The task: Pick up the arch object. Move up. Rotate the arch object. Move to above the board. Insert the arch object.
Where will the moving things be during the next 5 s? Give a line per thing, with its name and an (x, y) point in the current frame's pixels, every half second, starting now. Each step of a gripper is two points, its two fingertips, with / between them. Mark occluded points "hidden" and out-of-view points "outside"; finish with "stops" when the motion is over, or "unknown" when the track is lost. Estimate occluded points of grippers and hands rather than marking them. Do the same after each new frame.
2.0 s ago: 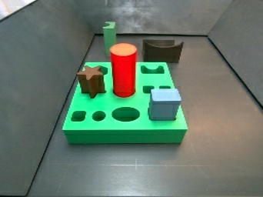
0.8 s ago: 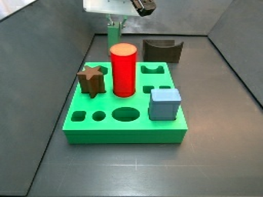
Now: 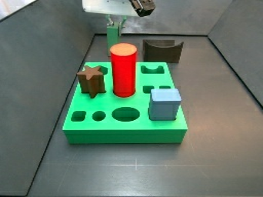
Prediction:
green arch block: (113, 39) (113, 32) (112, 19) (111, 6) (110, 0) (111, 0) (112, 0) (113, 0) (114, 4) (114, 10) (114, 17)
gripper: (123, 36)/(112, 35) (123, 28)/(112, 27) (123, 17)/(112, 16) outside outside outside outside outside outside outside (115, 15)/(116, 11)

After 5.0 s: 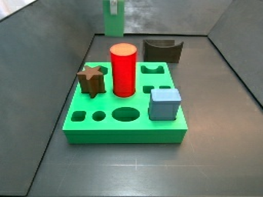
green arch block: (114, 17) (115, 33) (116, 43) stops
gripper: (115, 15)/(116, 11) (116, 34)/(117, 29) (117, 43)/(118, 39) (117, 46)/(118, 36) (116, 30)/(118, 21) (118, 25)/(114, 16) (123, 24)/(110, 17) (126, 23)/(107, 18) (129, 22)/(104, 19) (129, 21)/(103, 20) (129, 32)/(103, 32)

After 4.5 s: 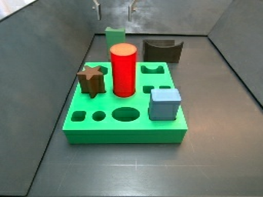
green arch block: (116, 43) (116, 43) (116, 43) (118, 32) (118, 14) (119, 0) hidden hidden hidden hidden hidden
gripper: (129, 21)/(103, 20) (129, 32)/(103, 32) (122, 43)/(111, 43) (125, 30)/(113, 31) (126, 9)/(113, 10) outside outside outside outside outside outside

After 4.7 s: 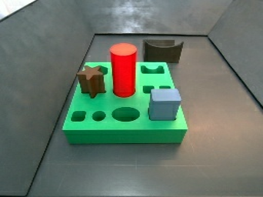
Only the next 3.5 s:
green arch block: hidden hidden hidden (137, 3) (153, 22) (155, 44) (155, 50) (155, 61)
gripper: outside outside outside outside (163, 21)/(146, 20) (163, 46)/(148, 46) (163, 51)/(149, 51) (162, 63)/(148, 63)

